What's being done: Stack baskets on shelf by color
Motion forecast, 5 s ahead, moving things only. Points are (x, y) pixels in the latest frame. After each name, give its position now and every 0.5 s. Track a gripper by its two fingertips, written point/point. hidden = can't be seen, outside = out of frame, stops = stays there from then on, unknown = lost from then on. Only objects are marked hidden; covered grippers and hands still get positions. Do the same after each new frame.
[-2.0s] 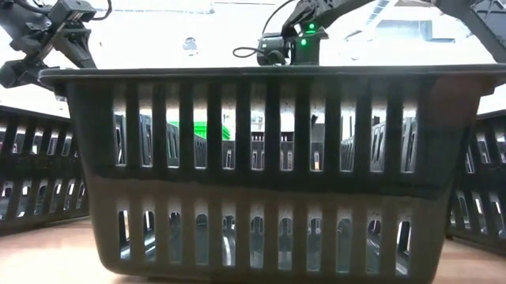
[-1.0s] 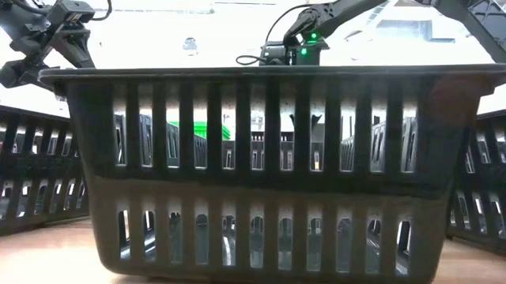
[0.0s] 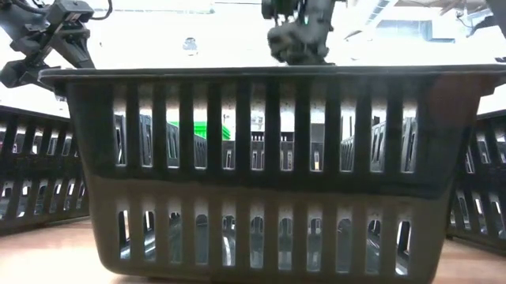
black slotted basket: (273, 170) (273, 170) (273, 170) (271, 148) (271, 141) (271, 139) (272, 137) (273, 134) (273, 131) (274, 120) (276, 107)
robot's right gripper: (295, 97)/(301, 101) (215, 90)/(228, 107) (225, 162)/(237, 167) (232, 135)/(233, 135) (271, 111)/(275, 112) (273, 75)/(277, 74) (265, 97)/(267, 95) (265, 101)/(266, 100) (270, 97)/(270, 97) (269, 45)/(269, 45) (278, 45)/(278, 45)

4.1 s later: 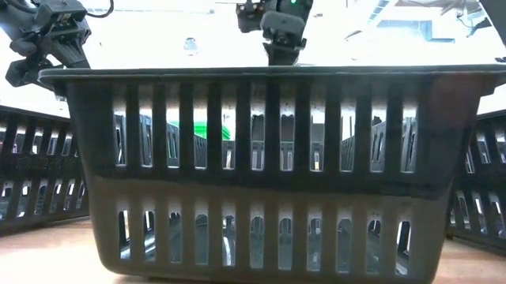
black slotted basket: (274, 130) (275, 117) (276, 105) (277, 97) (276, 110) (275, 122) (274, 128) (273, 132) (271, 136) (269, 140) (267, 144)
robot's left gripper: (82, 101)/(96, 85) (82, 101)/(98, 84) (82, 101)/(100, 83) (84, 100)/(103, 82) (85, 100)/(104, 82) (85, 100)/(104, 82) (85, 100)/(104, 82) (87, 99)/(106, 81) (86, 99)/(105, 82) (85, 99)/(103, 83) (83, 100)/(99, 84)
robot's right gripper: (271, 92)/(271, 92) (270, 41)/(270, 41) (281, 49)/(281, 49) (276, 72)/(276, 72) (273, 74)/(273, 74) (274, 75)/(272, 77) (274, 70)/(274, 77) (270, 103)/(273, 104) (264, 125)/(267, 125) (281, 85)/(284, 87) (304, 111)/(307, 111)

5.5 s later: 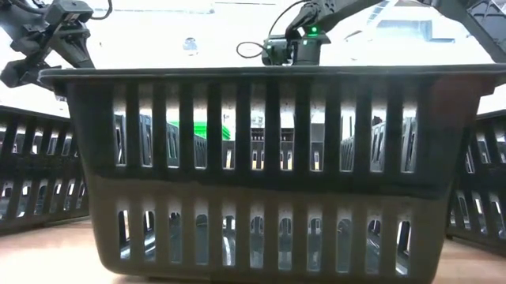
black slotted basket: (451, 180) (451, 180) (451, 180) (451, 180) (451, 180) (451, 180) (451, 180) (414, 121) (369, 48) (287, 53) (274, 88)
robot's right gripper: (297, 130)/(300, 130) (310, 128)/(312, 128) (298, 138)/(300, 138) (300, 132)/(303, 132) (357, 12)/(358, 24) outside outside outside outside (274, 50)/(274, 51) (262, 85)/(262, 85)

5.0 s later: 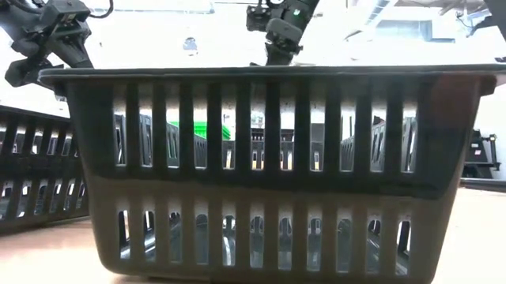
black slotted basket: (274, 88) (269, 126) (269, 129) (269, 130) (269, 130) (268, 136) (267, 142) stops
robot's right gripper: (262, 85)/(262, 85) (262, 107)/(262, 107) (260, 107)/(260, 107) (261, 108)/(262, 108) (260, 97)/(263, 98) (266, 49)/(274, 60) (273, 2)/(282, 37) (285, 84)/(293, 106) (292, 115)/(297, 132) (294, 129)/(298, 143) (290, 134)/(294, 147)

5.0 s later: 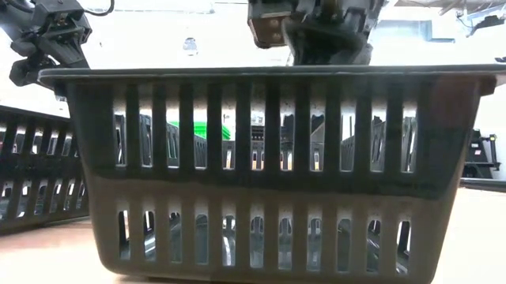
black slotted basket: (270, 172) (238, 173) (235, 159) (277, 122) (313, 99) (329, 136) (322, 145) stops
robot's left gripper: (83, 100)/(95, 84) (83, 100)/(95, 85) (84, 100)/(96, 84) (83, 100)/(97, 84) (85, 100)/(103, 82) (87, 99)/(107, 80) (85, 100)/(105, 81) (74, 103)/(93, 84) (11, 94)/(12, 60) outside outside
robot's right gripper: (290, 134)/(294, 147) (292, 163)/(295, 169) (280, 115)/(280, 115) (300, 37)/(300, 37) (324, 89)/(324, 89) (329, 135)/(329, 135) (315, 123)/(314, 124) (300, 82)/(301, 86) outside/(285, 9) outside outside

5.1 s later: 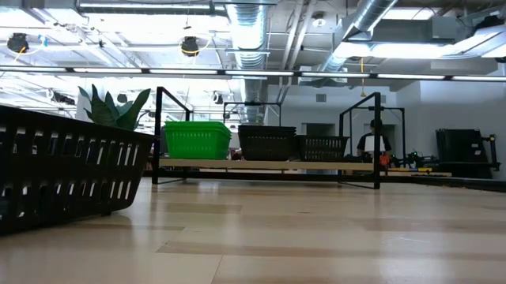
black slotted basket: (67, 169) (126, 170) (327, 172) (348, 174) (348, 174) (348, 174) (346, 161) (336, 98) (326, 35) (323, 80) (321, 115)
black slotted basket: hidden hidden (87, 169) (119, 169) (119, 169) (119, 169) (116, 169) (104, 168) (91, 168) stops
robot's left gripper: outside outside (196, 123)/(196, 123) (214, 99)/(220, 79) outside outside outside outside outside (116, 12)/outside (146, 28)/(161, 4)
robot's right gripper: outside outside outside outside outside/(305, 23) (276, 76)/(267, 90) (291, 171)/(278, 171) (313, 147)/(312, 147) (315, 61)/(315, 61) (325, 97)/(324, 97) (313, 116)/(313, 116)

